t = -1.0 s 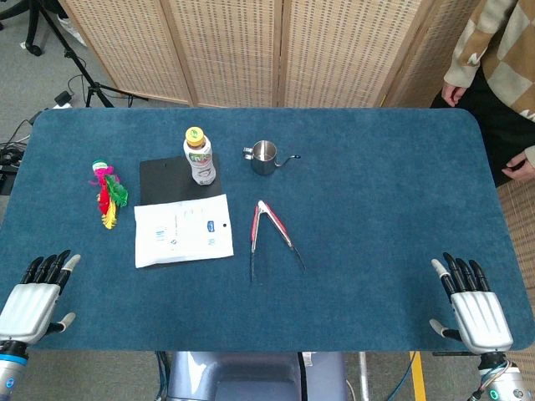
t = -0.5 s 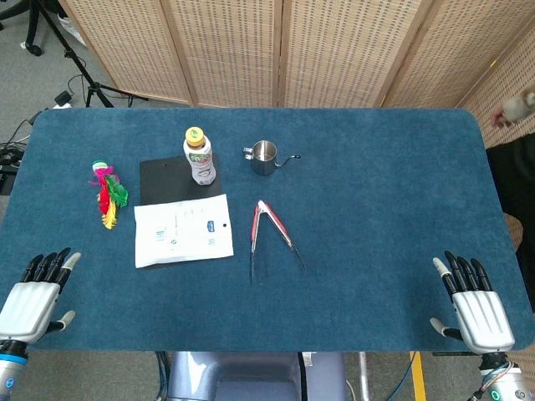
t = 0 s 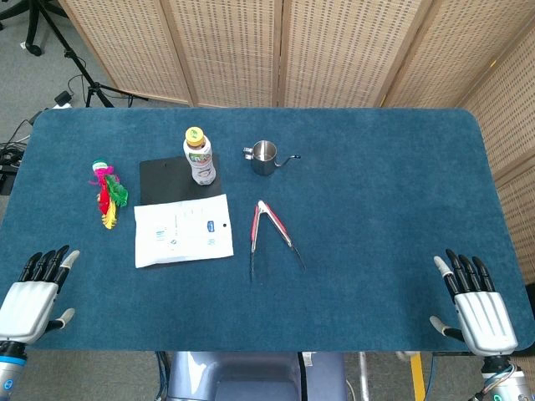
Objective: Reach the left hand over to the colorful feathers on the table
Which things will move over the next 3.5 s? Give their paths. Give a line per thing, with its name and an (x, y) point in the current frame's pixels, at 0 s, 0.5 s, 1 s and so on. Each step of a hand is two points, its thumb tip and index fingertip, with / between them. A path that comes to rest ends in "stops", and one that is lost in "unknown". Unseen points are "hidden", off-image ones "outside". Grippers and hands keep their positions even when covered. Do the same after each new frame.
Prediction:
left robot hand: (73, 310)/(78, 251) (72, 304)/(78, 249) (79, 251)/(90, 209) (104, 221)/(120, 190) (108, 189)/(125, 165) (115, 210)/(129, 184) (124, 209)/(137, 182) (130, 206)/(143, 180)
right robot hand: (431, 317)/(436, 257) (431, 317)/(435, 257) (429, 317)/(433, 257) (426, 318)/(429, 258) (424, 318)/(425, 259) stops

